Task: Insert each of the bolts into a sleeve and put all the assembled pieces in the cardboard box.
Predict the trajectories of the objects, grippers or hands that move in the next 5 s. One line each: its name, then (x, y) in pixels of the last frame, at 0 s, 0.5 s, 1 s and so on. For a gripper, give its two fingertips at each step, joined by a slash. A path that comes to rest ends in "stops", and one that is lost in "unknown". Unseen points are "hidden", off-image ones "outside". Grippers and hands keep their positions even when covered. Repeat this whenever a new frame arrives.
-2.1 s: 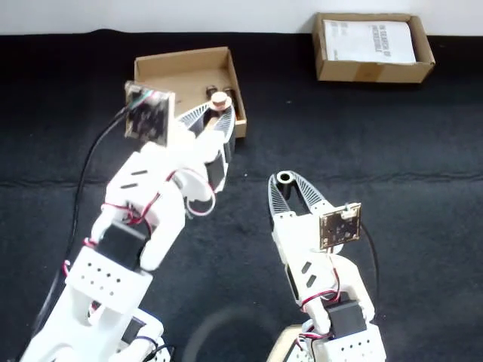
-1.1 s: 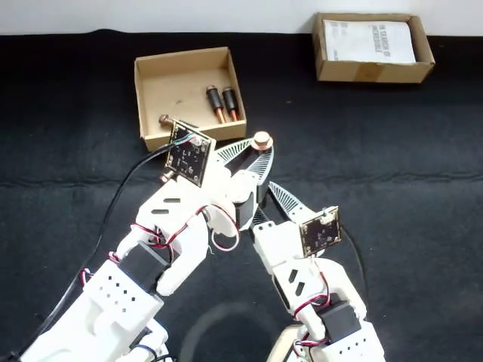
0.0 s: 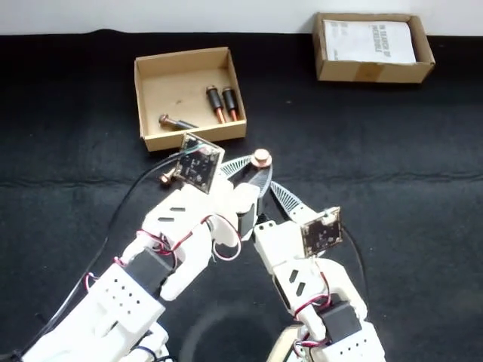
copper bolt: (260, 172) (262, 183) (264, 189) (264, 189) (264, 172) (263, 152) (262, 131) (242, 103) hidden (185, 93) hidden
black sleeve: (262, 195) (263, 192) (264, 190) (265, 190) (264, 173) (263, 153) (263, 132) (242, 104) hidden hidden hidden
left gripper: (254, 158)/(269, 164) (249, 174)/(272, 185) (233, 188)/(256, 199) (201, 198)/(212, 203) (171, 203)/(180, 206) (141, 206)/(149, 208) (112, 210)/(119, 211) stops
right gripper: (252, 189)/(271, 183) (253, 185)/(273, 179) (253, 182)/(275, 177) (253, 182)/(275, 177) (252, 166)/(275, 161) (250, 147)/(274, 143) (249, 128)/(272, 124) (232, 106)/(252, 100) (205, 100)/(223, 94) (180, 99)/(198, 92) (177, 103)/(198, 94)

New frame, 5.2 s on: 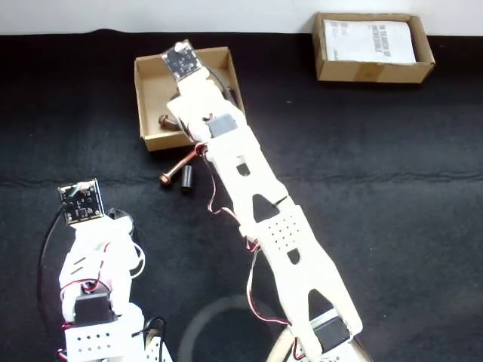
black sleeve: (186, 179) (186, 179) (186, 179) (186, 179) (186, 179) hidden hidden hidden hidden hidden (299, 116)
left gripper: (112, 210)/(119, 211) (112, 210)/(119, 211) (112, 210)/(119, 211) (112, 210)/(119, 211) (112, 210)/(119, 211) (112, 210)/(126, 208) stops
right gripper: (176, 104)/(198, 95) (175, 117)/(199, 108) (174, 141)/(197, 131) (173, 170)/(197, 163) (175, 179)/(197, 173) (176, 182)/(196, 177) (177, 179)/(195, 175) (179, 179)/(195, 176) (202, 135)/(219, 132) (232, 69)/(256, 64) (272, 109)/(303, 103)

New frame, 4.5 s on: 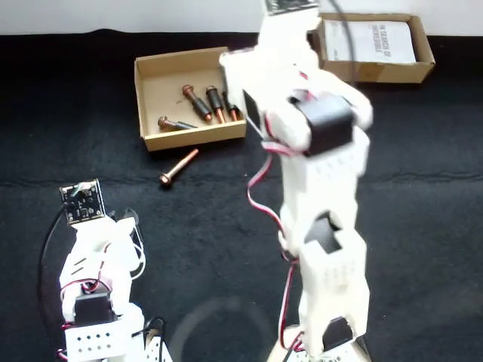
copper bolt: (179, 167) (179, 167) (179, 167) (179, 167) (179, 167) (179, 167) (179, 167) (179, 167) (176, 171) (170, 166) (157, 146)
black sleeve: hidden (299, 116) (332, 222) (344, 204) (335, 189) (340, 172) (327, 177) (326, 182) (330, 182) stops
left gripper: (112, 210)/(128, 209) (112, 210)/(128, 209) (114, 216)/(132, 214) (140, 219)/(149, 219) (155, 208)/(164, 209) (178, 213)/(186, 214) (180, 209)/(188, 209) (182, 189)/(199, 189) (171, 181)/(186, 186) (158, 171)/(171, 179) (142, 155)/(152, 164)
right gripper: (232, 69)/(256, 64) (272, 109)/(303, 103) (316, 213)/(340, 209) (332, 192)/(353, 190) (324, 179)/(344, 177) (331, 161)/(350, 161) (317, 166)/(337, 166) (315, 170)/(335, 170) (320, 170)/(339, 171) stops

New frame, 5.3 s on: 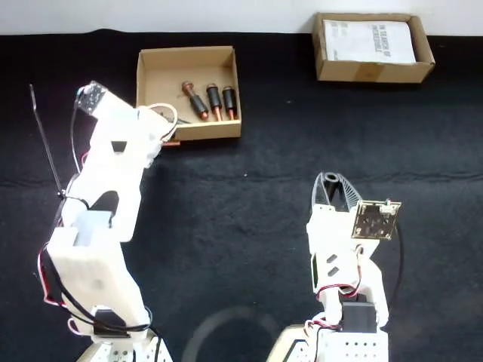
copper bolt: (195, 100) (187, 102) (180, 104) stops
black sleeve: (198, 105) (191, 107) (184, 108) stops
copper bolt: (157, 146) (157, 146) (157, 147) (159, 166) (168, 180) hidden hidden hidden (159, 162) (156, 146) (156, 146)
black sleeve: (331, 186) (331, 187) (330, 188) (329, 190) (327, 190) (327, 190) (327, 190) (327, 190) (327, 190) (325, 195) (324, 195)
left gripper: (139, 152)/(149, 164) (140, 153)/(150, 165) (140, 154)/(152, 165) (125, 167)/(141, 159) (134, 177)/(156, 158) (153, 191)/(170, 177) (173, 207)/(182, 202) (164, 193)/(173, 193) (149, 172)/(158, 175) (131, 155)/(138, 160) (136, 158)/(144, 153)
right gripper: (321, 175)/(340, 175) (321, 176)/(340, 176) (320, 177)/(339, 177) (319, 179)/(338, 179) (317, 179)/(336, 179) (317, 179)/(336, 179) (317, 179)/(336, 179) (317, 179)/(336, 179) (317, 179)/(336, 179) (315, 184)/(334, 184) (315, 184)/(333, 184)

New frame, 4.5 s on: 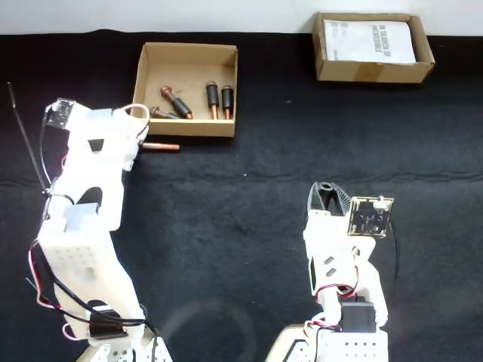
copper bolt: (156, 146) (156, 146) (156, 146) (155, 150) (152, 156) (181, 173) (201, 178) (206, 179) (206, 179) (211, 160) (220, 122)
black sleeve: (325, 195) (324, 195) (323, 195) (323, 195) (323, 195) (323, 195) (323, 195) (323, 195) (323, 195) (325, 187) (326, 168)
left gripper: (131, 155)/(138, 160) (136, 158)/(144, 153) (141, 161)/(149, 146) (141, 160)/(150, 145) (137, 157)/(147, 147) (173, 163)/(185, 162) (195, 165)/(209, 166) (201, 163)/(215, 164) (200, 161)/(214, 162) (204, 140)/(218, 140) (212, 100)/(227, 100)
right gripper: (315, 184)/(334, 184) (315, 184)/(333, 184) (314, 184)/(332, 184) (313, 184)/(332, 184) (313, 184)/(332, 184) (313, 184)/(332, 184) (313, 184)/(332, 184) (313, 184)/(332, 184) (313, 184)/(332, 184) (315, 176)/(334, 175) (315, 158)/(335, 156)

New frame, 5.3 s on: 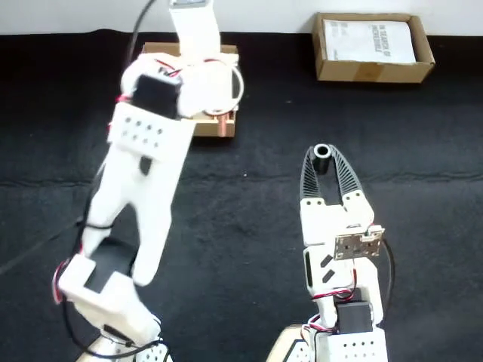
copper bolt: (222, 108) (195, 97) hidden (235, 132) (269, 136) (284, 137) (281, 137) (278, 137) (277, 143) (277, 153) (278, 164)
black sleeve: (321, 159) (321, 159) (321, 159) (321, 159) (319, 160) (309, 162) (295, 166) (281, 170) stops
left gripper: (214, 84)/(230, 84) (183, 81)/(202, 83) (179, 98)/(198, 103) (225, 108)/(244, 117) (263, 116)/(285, 136) (276, 118)/(298, 141) (274, 117)/(294, 135) (272, 116)/(291, 130) (270, 124)/(288, 135) (270, 135)/(289, 147) (270, 149)/(297, 161)
right gripper: (311, 149)/(331, 146) (311, 149)/(331, 146) (311, 149)/(331, 146) (310, 149)/(331, 146) (308, 149)/(329, 146) (299, 152)/(319, 149) (285, 158)/(305, 154) (271, 163)/(291, 158) stops

